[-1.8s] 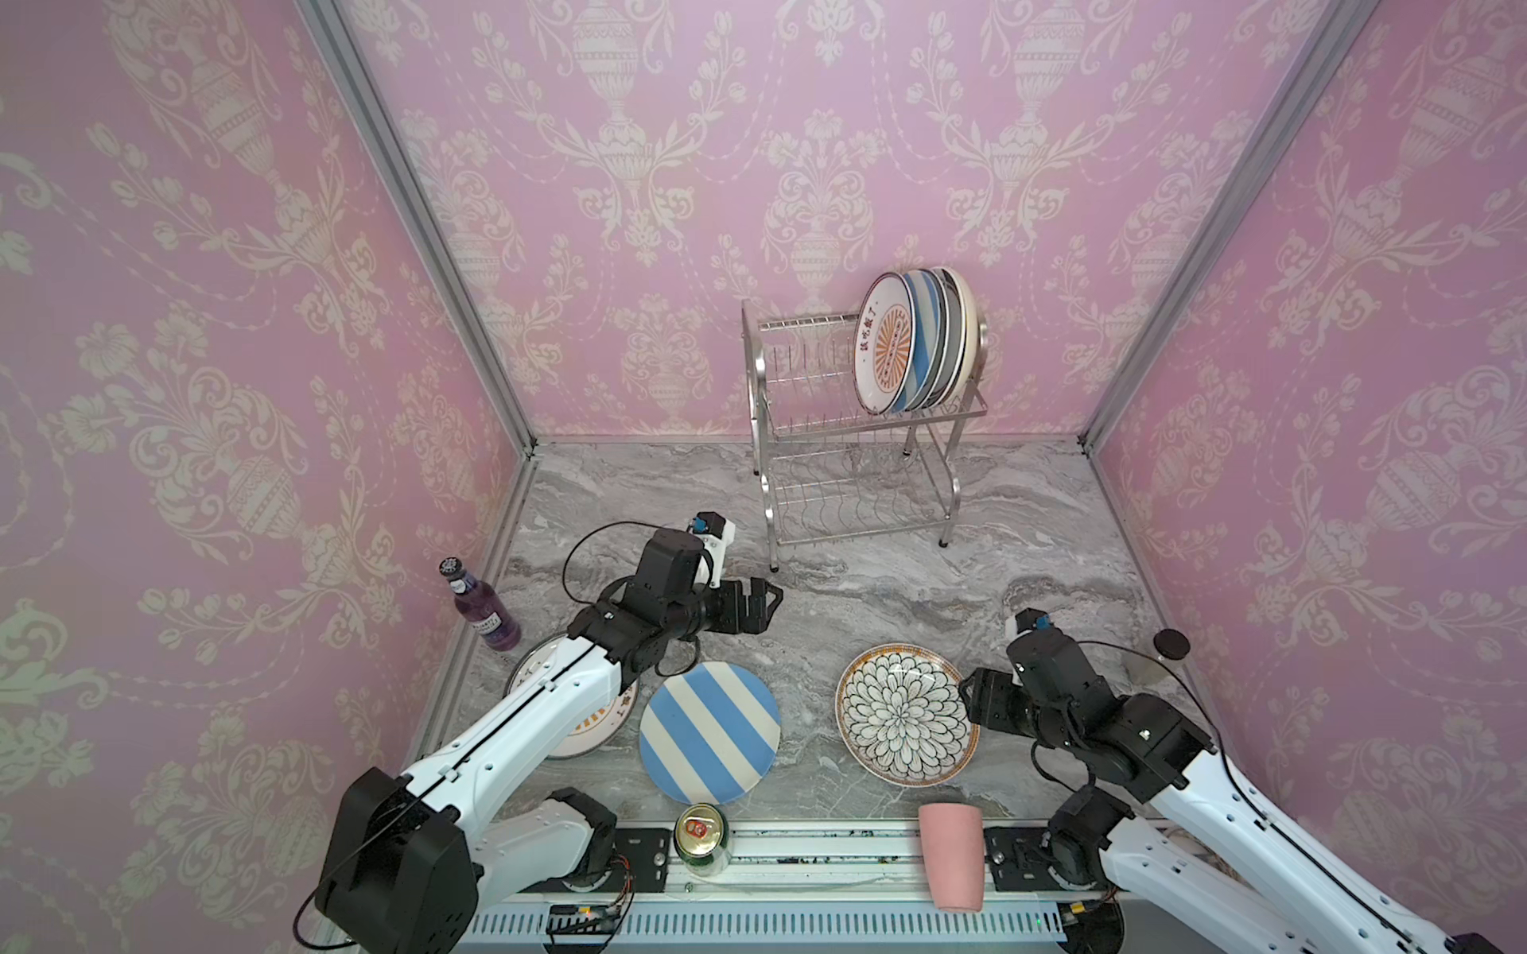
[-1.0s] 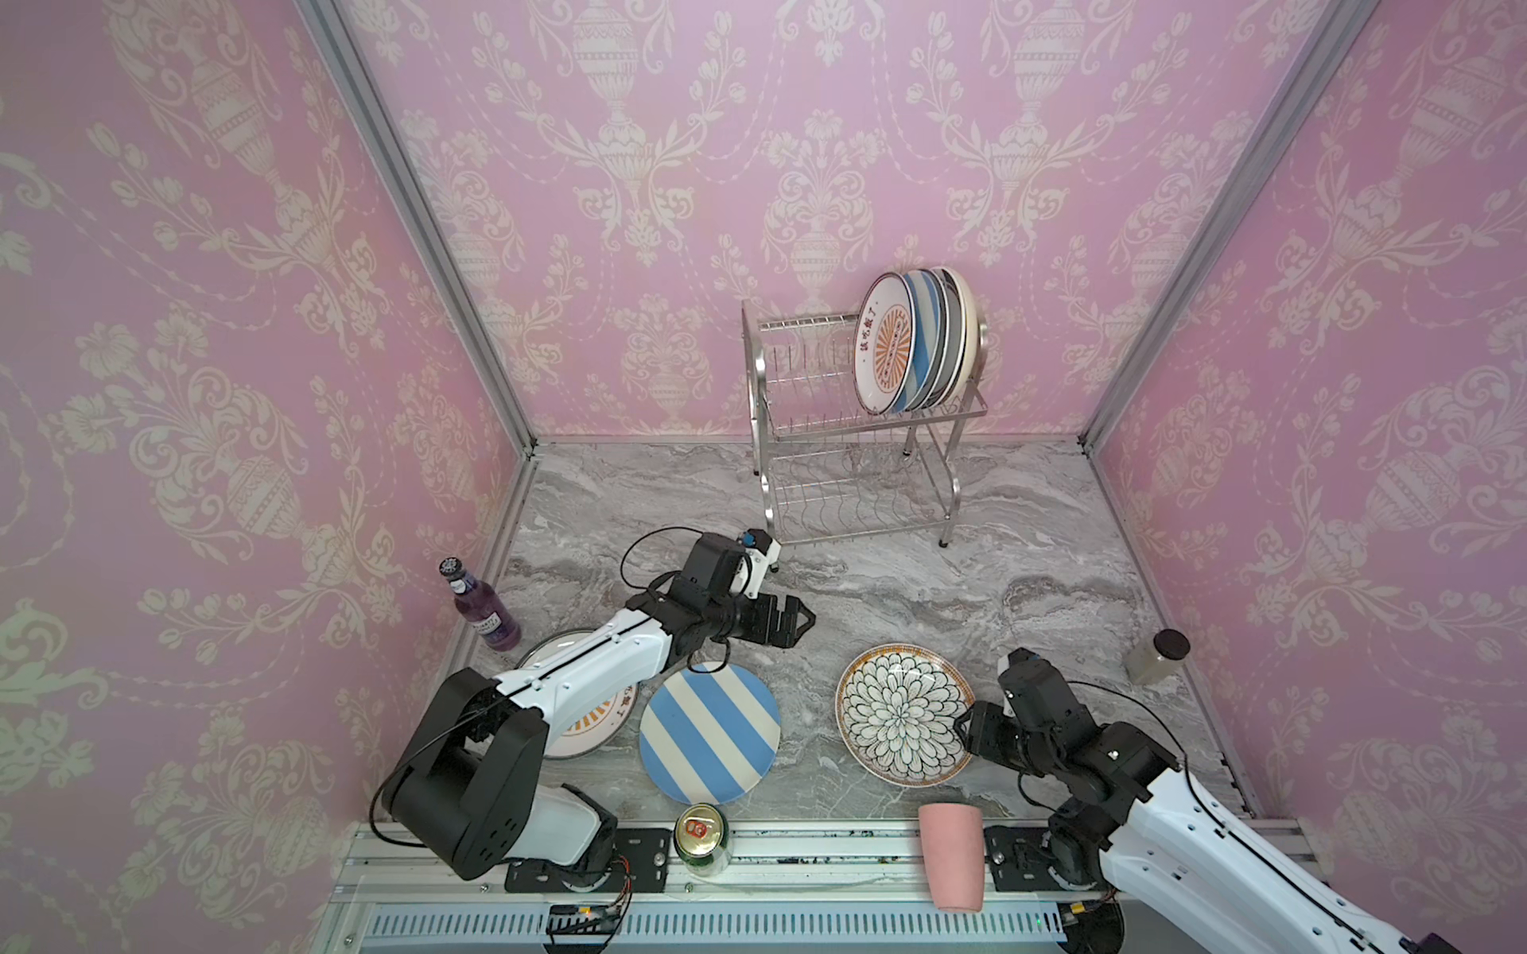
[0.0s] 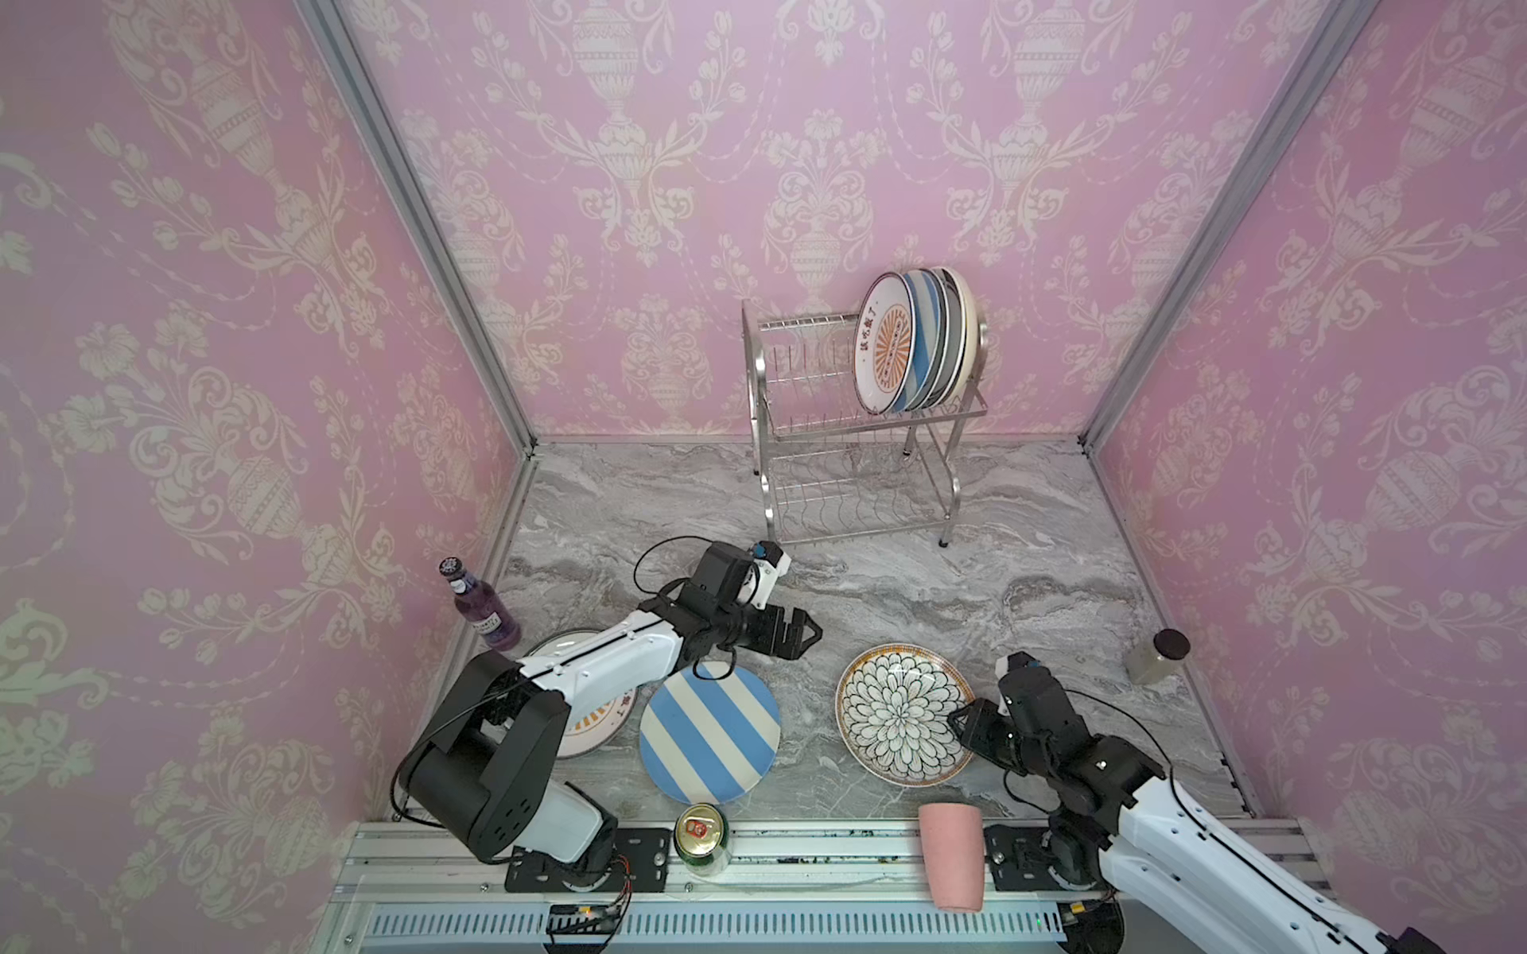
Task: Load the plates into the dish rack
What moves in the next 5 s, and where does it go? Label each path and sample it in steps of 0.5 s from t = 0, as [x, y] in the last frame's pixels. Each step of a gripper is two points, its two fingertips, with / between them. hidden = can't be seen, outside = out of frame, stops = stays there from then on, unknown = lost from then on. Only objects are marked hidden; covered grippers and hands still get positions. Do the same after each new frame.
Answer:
floral plate with orange rim: [907, 713] [902, 708] [906, 695] [939, 644] [920, 561] [900, 485] [884, 406] [868, 327] [888, 332] [878, 333] [868, 334]
robot's left gripper: [774, 623]/[820, 635] [773, 625]/[819, 638] [769, 622]/[816, 636] [763, 591]/[813, 608] [727, 534]/[779, 547] [713, 507]/[765, 517] [729, 515]/[777, 521] [721, 521]/[768, 527] [713, 527]/[760, 532] stops
robot's right gripper: [950, 719]/[964, 727] [949, 714]/[955, 717] [955, 694]/[959, 696] [999, 637]/[1004, 638] [981, 526]/[986, 525] [954, 460]/[959, 459] [916, 329]/[923, 327] [890, 298]/[896, 297] [904, 303]/[909, 302] [886, 314]/[891, 312] [886, 310]/[890, 309]

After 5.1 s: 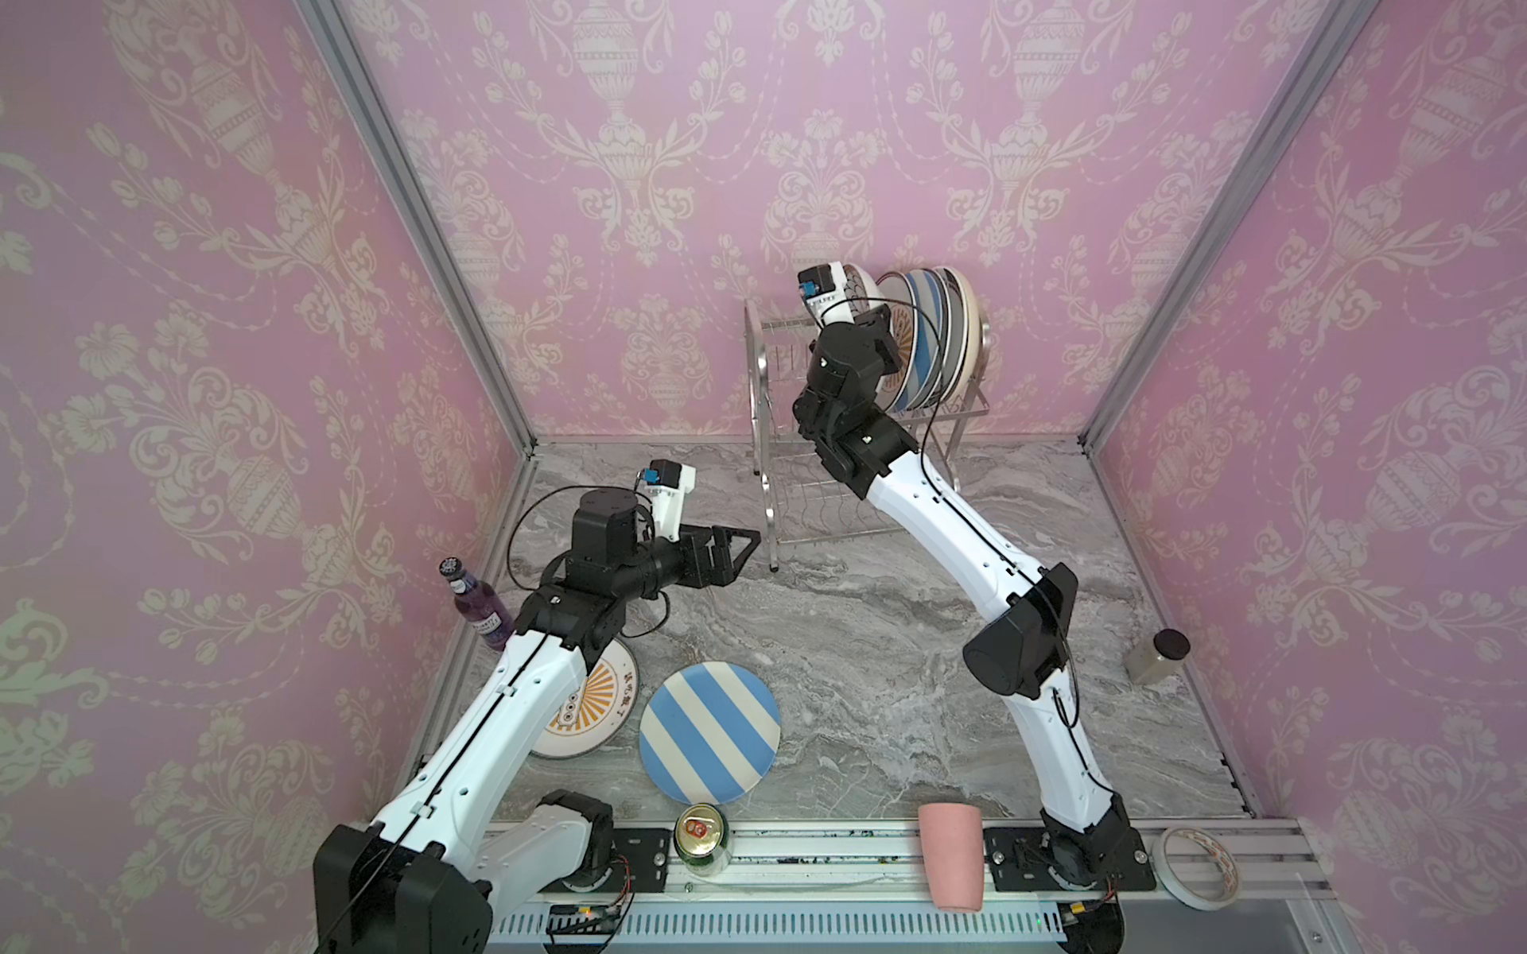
robot's right gripper: [884, 308]/[889, 307] [882, 309]/[887, 308] [881, 315]/[892, 311] [885, 314]/[888, 313] [882, 313]/[884, 312] [880, 298]/[882, 297] [872, 294]/[874, 293] [865, 285]/[866, 284] [871, 284]/[873, 283] [863, 288]/[864, 287] [854, 295]/[860, 290]

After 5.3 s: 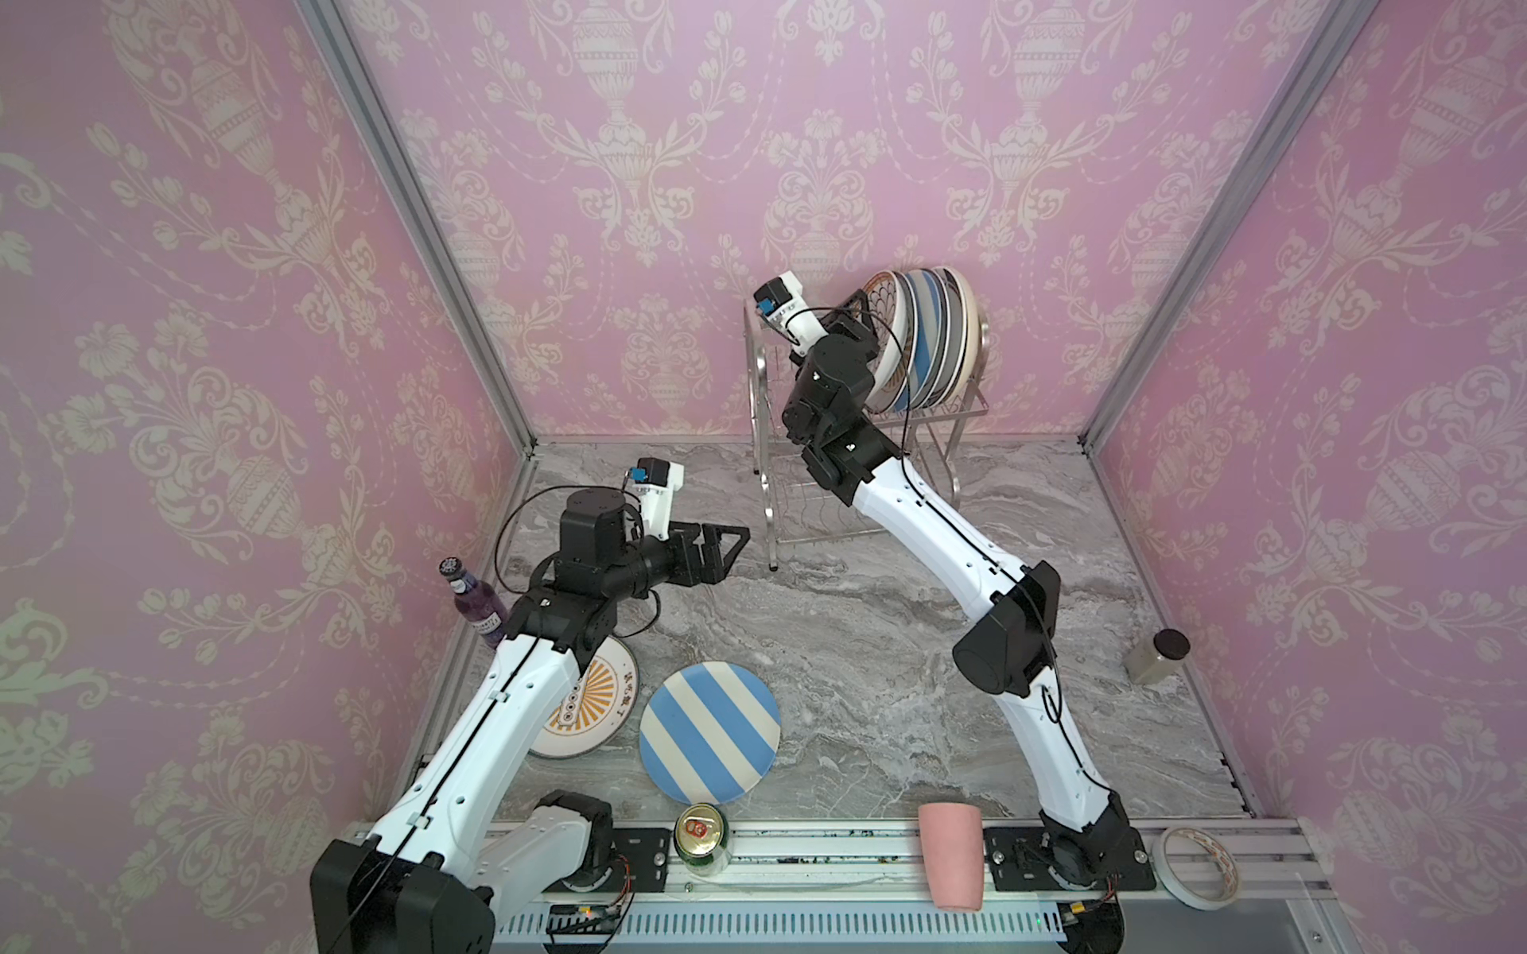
robot's left gripper: [698, 529]/[747, 534] [698, 483]/[749, 492] [724, 452]/[770, 470] [749, 430]/[785, 448] [769, 434]/[800, 453] [777, 458]/[815, 484] [738, 472]/[783, 495] [722, 486]/[768, 506] stops
robot's right gripper: [846, 304]/[863, 292] [930, 335]/[979, 326] [940, 468]/[977, 468] [948, 486]/[985, 486] [928, 477]/[969, 478] [899, 426]/[943, 430] [868, 412]/[908, 418] [864, 394]/[904, 403] [880, 385]/[907, 393] [879, 390]/[894, 394] [891, 384]/[901, 386]

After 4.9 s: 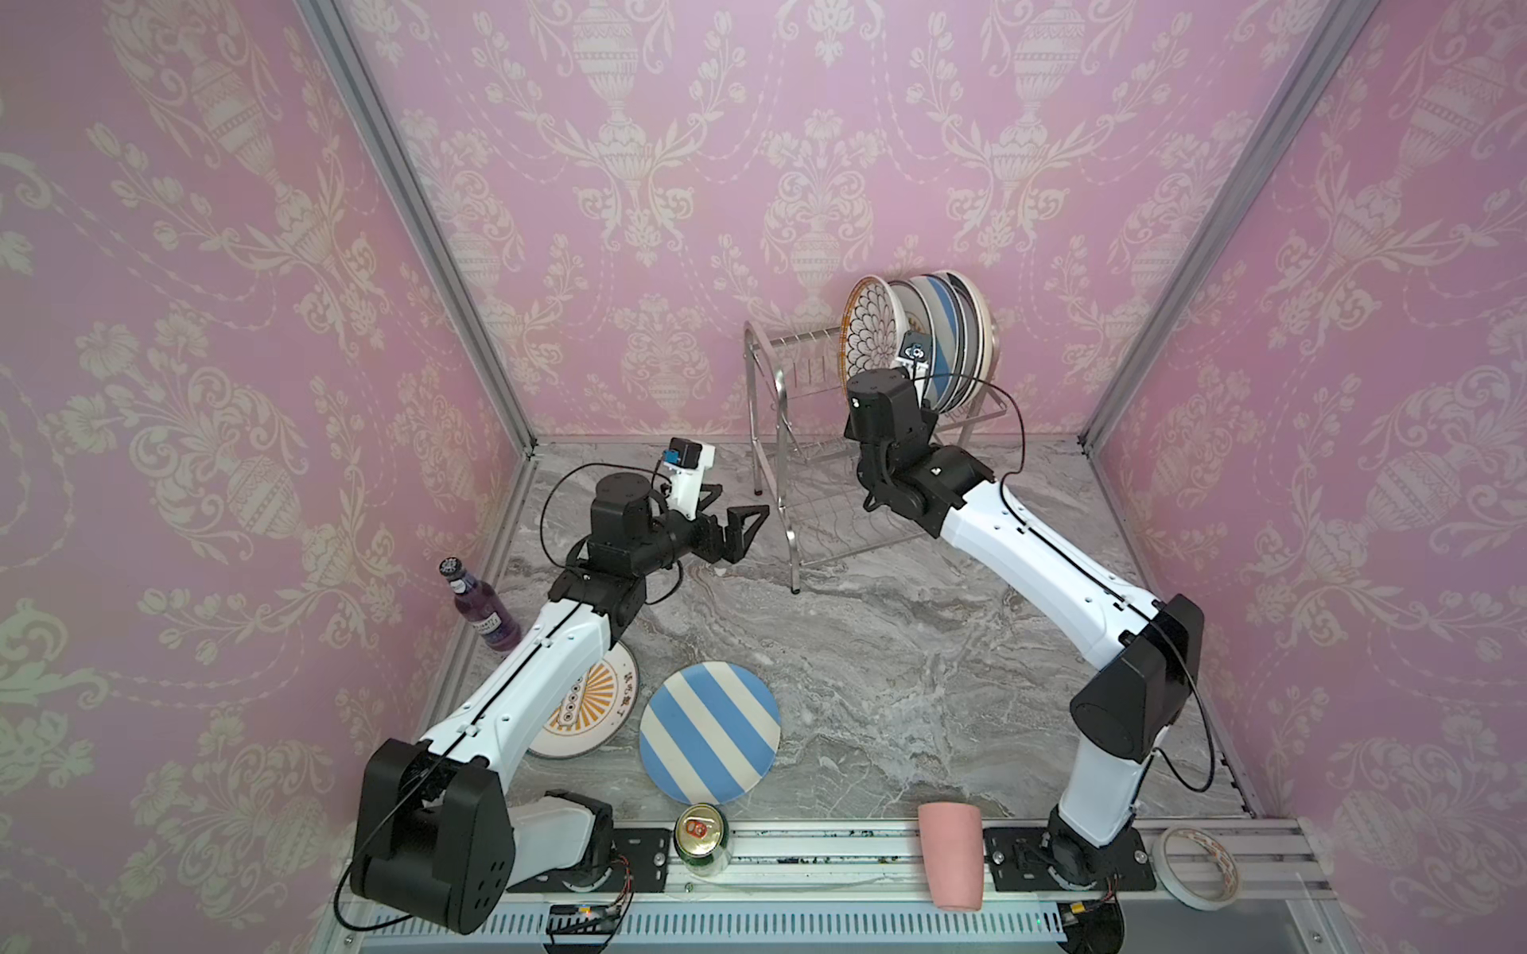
robot's left gripper: [720, 490]/[767, 510] [720, 488]/[766, 509] [720, 489]/[766, 509] [720, 489]/[766, 509] [716, 491]/[765, 511] [686, 488]/[742, 498] [639, 524]/[701, 519] [628, 635]/[687, 617] [630, 677]/[687, 655] [637, 695]/[693, 671] [644, 711]/[703, 694]
robot's right gripper: [889, 387]/[900, 390] [896, 381]/[903, 382] [901, 366]/[905, 366] [896, 370]/[910, 370] [887, 375]/[925, 373] [905, 393]/[966, 390] [901, 571]/[945, 561] [790, 708]/[822, 695] [755, 735]/[783, 727] stops

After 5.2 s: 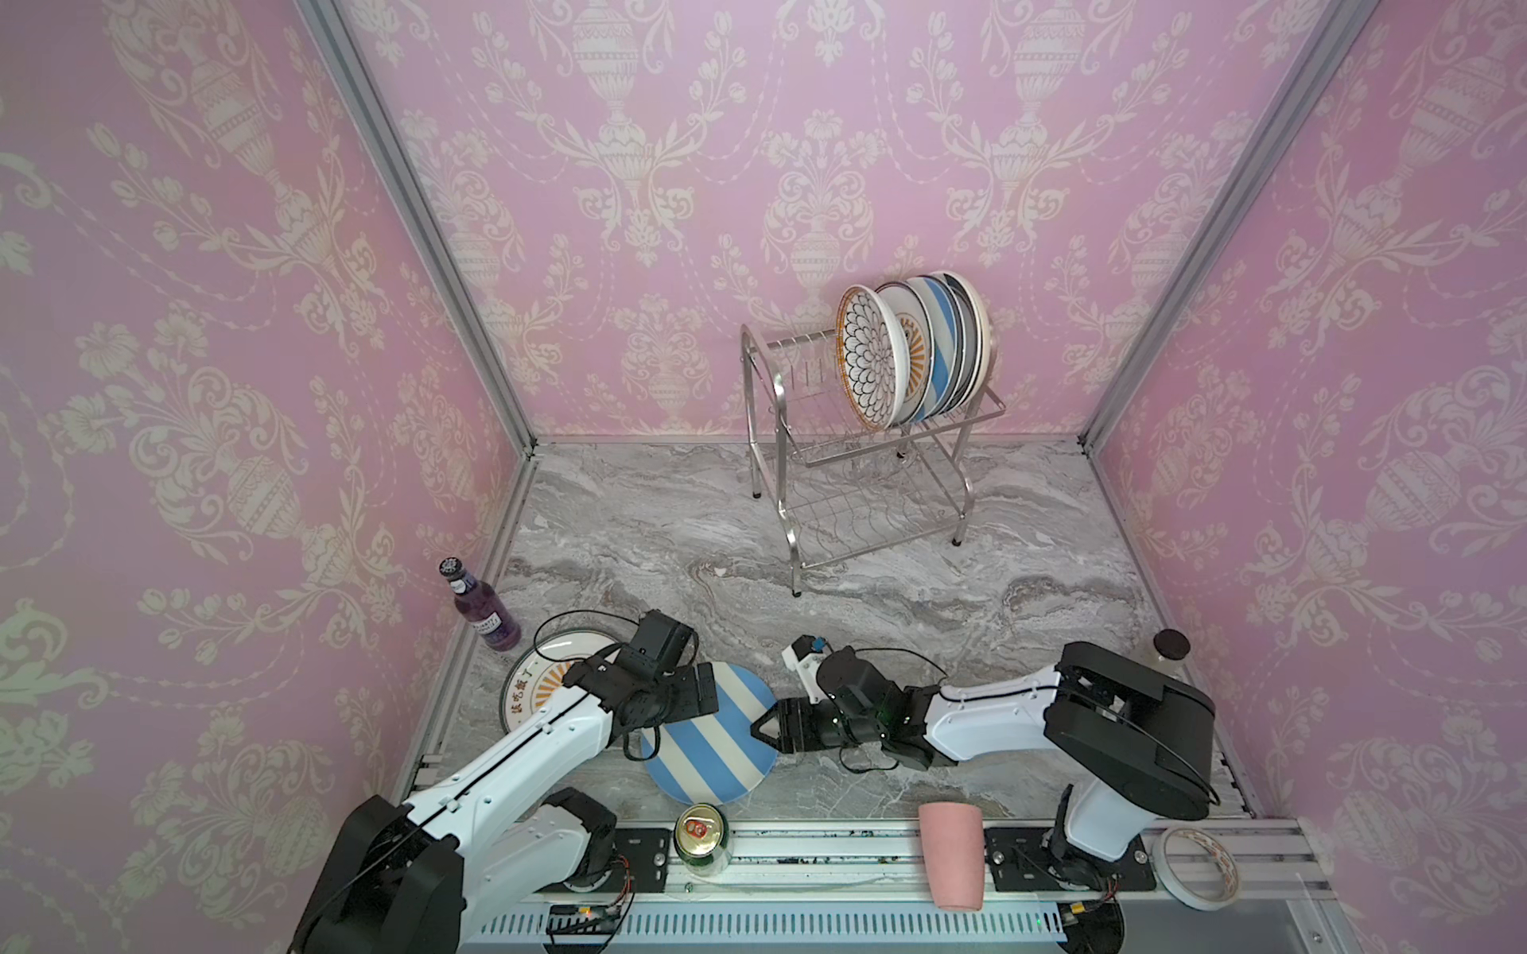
blue and white striped plate: [711, 732] [707, 737] [702, 741] [704, 732] [753, 691] [846, 629] [889, 502] [886, 392] [856, 334] [849, 341] [851, 345]
robot's left gripper: [650, 706]/[711, 693] [652, 704]/[712, 690] [653, 702]/[712, 685] [656, 697]/[714, 681] [669, 623]/[729, 609] [679, 573]/[741, 571] [660, 549]/[721, 544] [635, 562]/[696, 552] [616, 601]/[676, 585] [604, 620]/[663, 600] [597, 630]/[655, 606]
robot's right gripper: [752, 730]/[778, 728] [751, 725]/[772, 725] [750, 720]/[760, 722] [750, 711]/[751, 711] [800, 667]/[801, 667] [897, 613]/[899, 613] [963, 499]/[965, 498] [918, 372]/[920, 371] [891, 328]/[893, 328] [882, 332]/[884, 331] [879, 336]/[881, 336]

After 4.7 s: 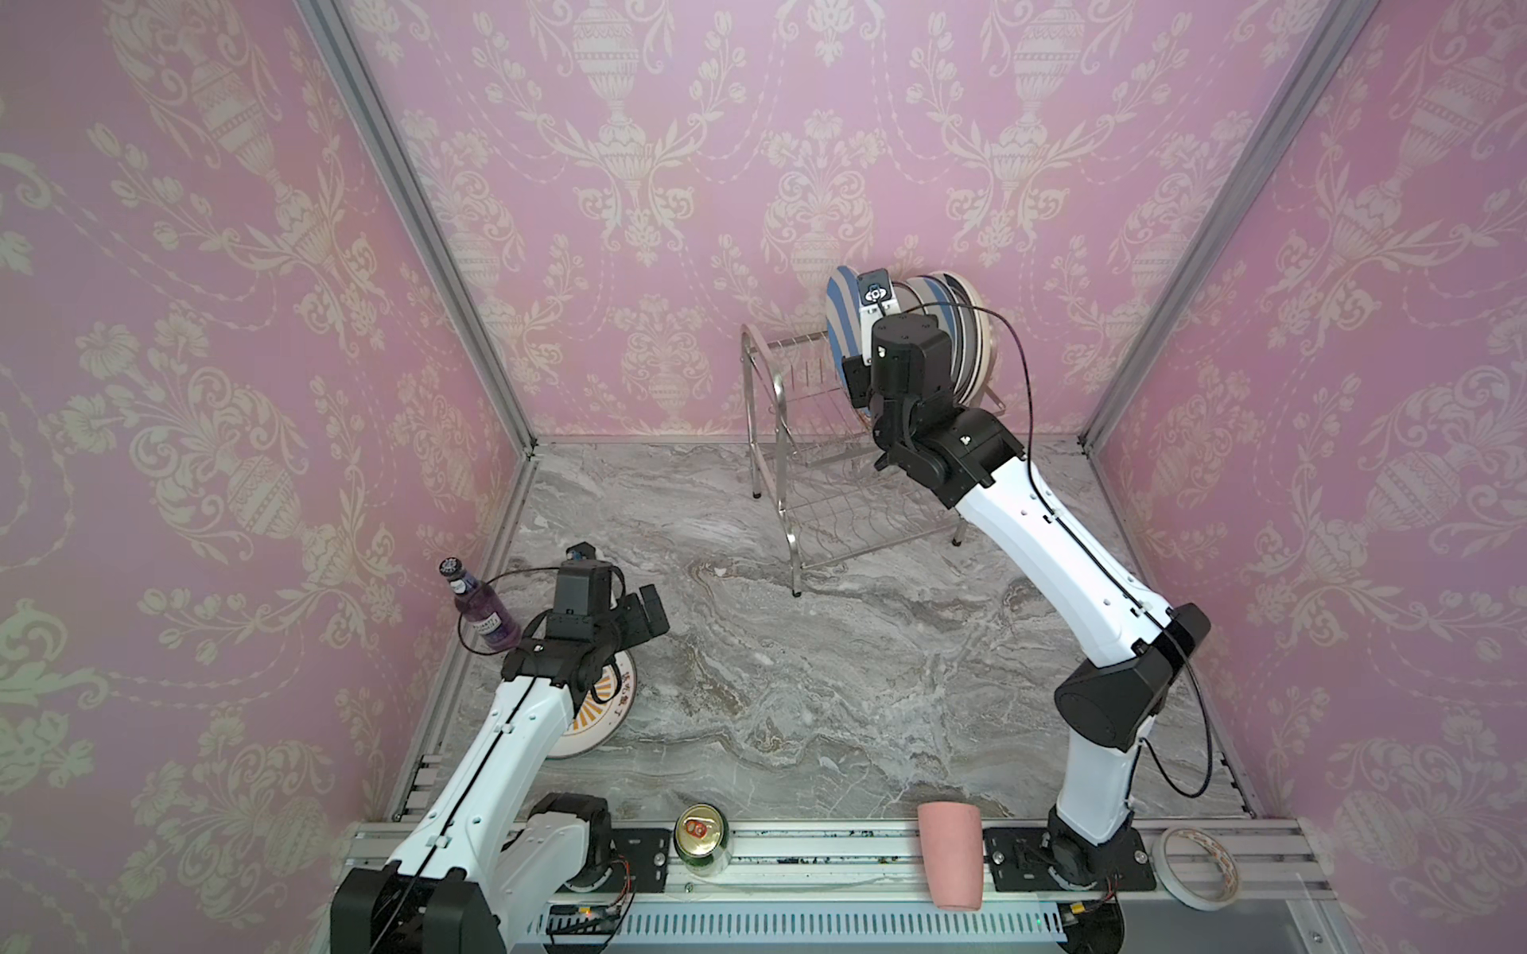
robot's left gripper: [600, 624]/[658, 602] [596, 630]/[655, 606] [594, 634]/[652, 610] [593, 636]/[651, 611] [584, 639]/[643, 612] [560, 640]/[620, 609] [562, 612]/[624, 582] [568, 599]/[630, 572] stops
robot's right gripper: [884, 332]/[886, 331] [877, 338]/[879, 338] [876, 342]/[878, 342] [866, 356]/[884, 352] [861, 362]/[897, 351] [790, 539]/[824, 515] [689, 720]/[715, 705] [629, 701]/[654, 690] [622, 694]/[646, 686] [614, 685]/[634, 681] [615, 677]/[628, 675]

